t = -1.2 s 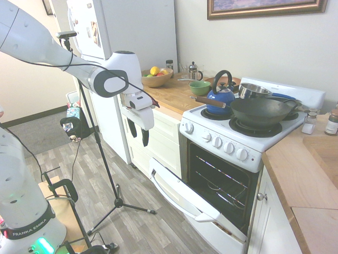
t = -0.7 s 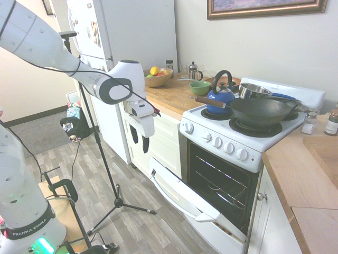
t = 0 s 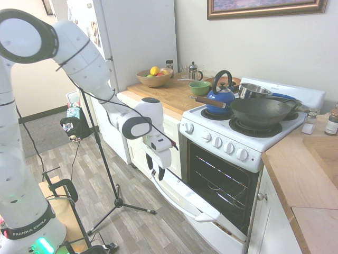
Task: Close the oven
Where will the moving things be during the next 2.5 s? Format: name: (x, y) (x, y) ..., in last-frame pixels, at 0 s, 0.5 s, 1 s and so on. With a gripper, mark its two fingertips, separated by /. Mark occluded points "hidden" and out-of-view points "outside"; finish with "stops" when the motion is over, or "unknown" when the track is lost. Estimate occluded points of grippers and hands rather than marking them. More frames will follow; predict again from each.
white oven door: (196, 201) (196, 201) (196, 201) (198, 199) (203, 196) (209, 192)
gripper: (161, 179)/(152, 169) (168, 192)/(159, 182) (172, 197)/(163, 186) (174, 193)/(164, 183) (178, 180)/(168, 172) (185, 162)/(175, 156)

